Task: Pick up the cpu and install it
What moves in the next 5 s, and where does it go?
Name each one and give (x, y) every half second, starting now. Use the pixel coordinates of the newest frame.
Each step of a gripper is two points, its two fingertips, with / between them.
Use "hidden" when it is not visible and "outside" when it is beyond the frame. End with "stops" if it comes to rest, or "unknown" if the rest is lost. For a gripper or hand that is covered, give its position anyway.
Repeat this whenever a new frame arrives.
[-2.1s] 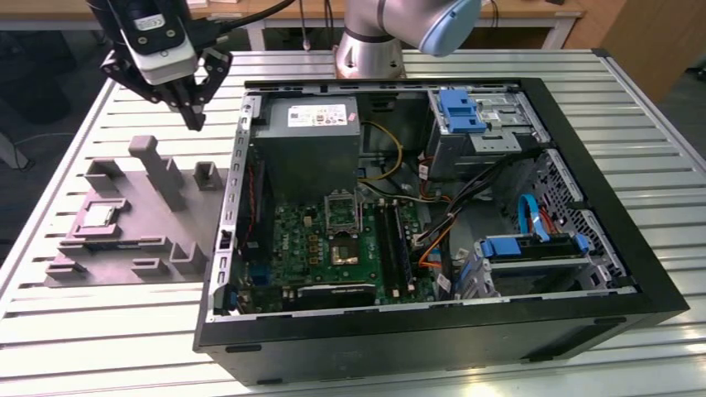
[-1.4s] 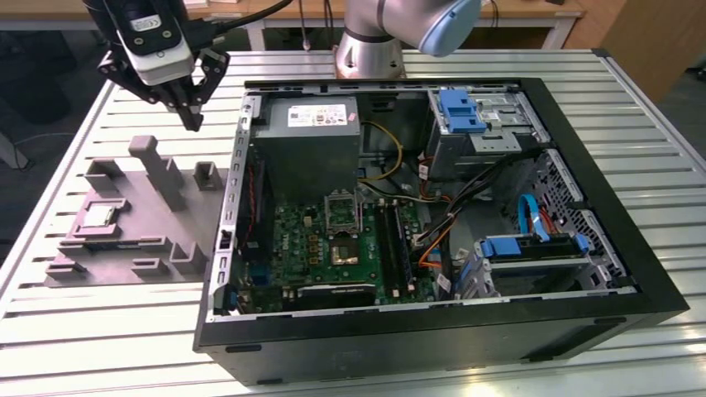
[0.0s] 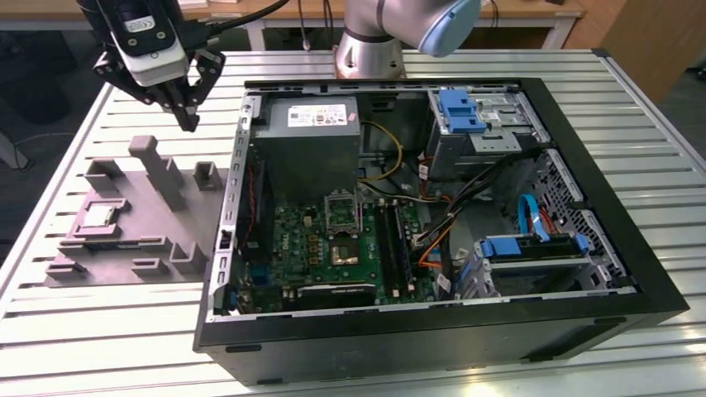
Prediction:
gripper: (194, 135)/(194, 135) (193, 135)/(192, 135) (191, 135)/(191, 135) (190, 135)/(190, 135) (189, 135)/(189, 136) (188, 136)/(188, 136) (186, 136)/(185, 136) (183, 136)/(182, 136) (180, 136)/(180, 136) stops

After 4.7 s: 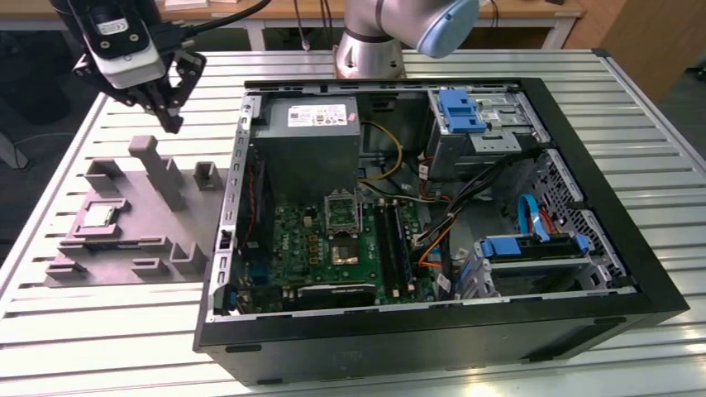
gripper: (177, 137)/(177, 137) (175, 137)/(174, 137) (172, 137)/(171, 137) (169, 138)/(168, 138) (165, 138)/(165, 138) (162, 138)/(161, 138) (159, 139)/(159, 139) (157, 139)/(156, 139) (154, 139)/(154, 139) stops

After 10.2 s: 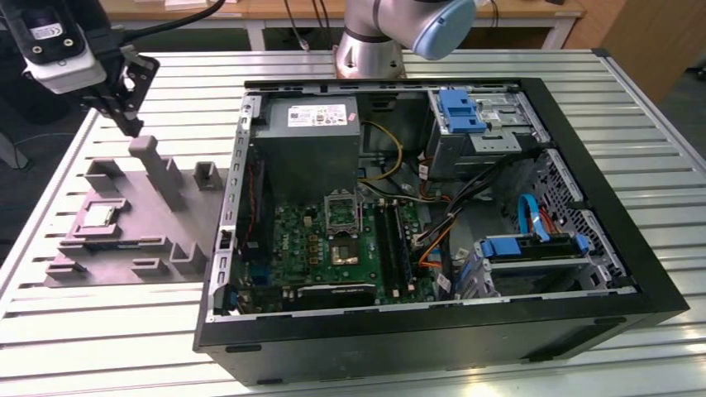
gripper: (137, 141)/(137, 141) (135, 141)/(134, 141) (130, 142)/(130, 142) (124, 142)/(123, 142) (117, 143)/(117, 143) (110, 143)/(109, 143) (100, 144)/(100, 144) (88, 145)/(88, 145) (77, 146)/(77, 146) (68, 146)/(67, 146) (59, 147)/(58, 147)

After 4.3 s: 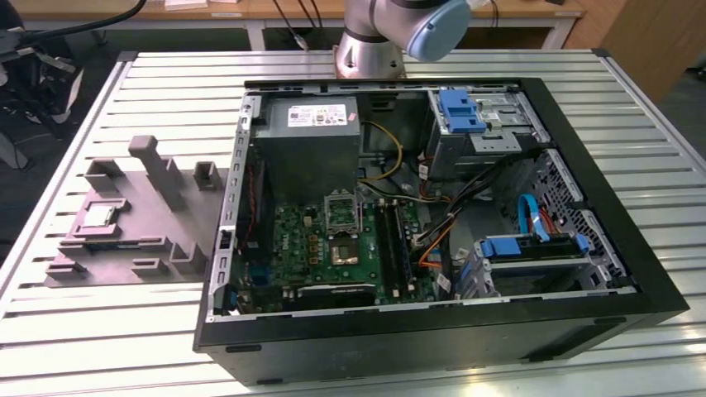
gripper: (71, 146)/(71, 146) (62, 147)/(62, 147) (54, 148)/(53, 148) (46, 148)/(46, 148) (41, 149)/(41, 149) (41, 149)/(40, 149) (41, 149)/(40, 149) (41, 149)/(40, 149) (44, 149)/(37, 149) (52, 149)/(28, 149) (57, 148)/(21, 149)

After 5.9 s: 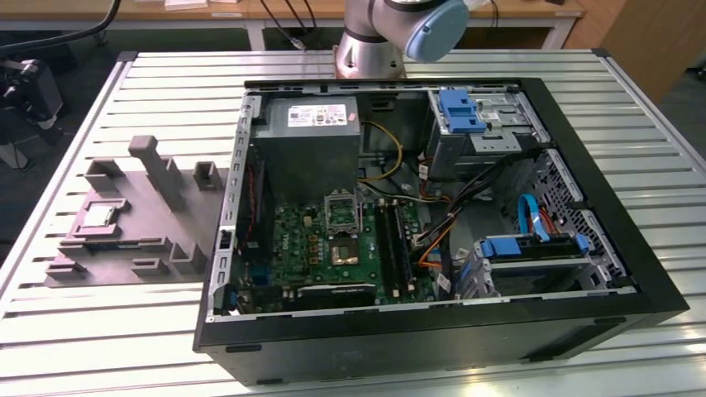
gripper: (58, 152)/(16, 153) (59, 152)/(16, 155) (59, 152)/(16, 155) (61, 150)/(18, 153) (63, 152)/(20, 155) (66, 155)/(24, 158) (67, 156)/(25, 159) (67, 156)/(25, 159) (68, 157)/(26, 160) stops

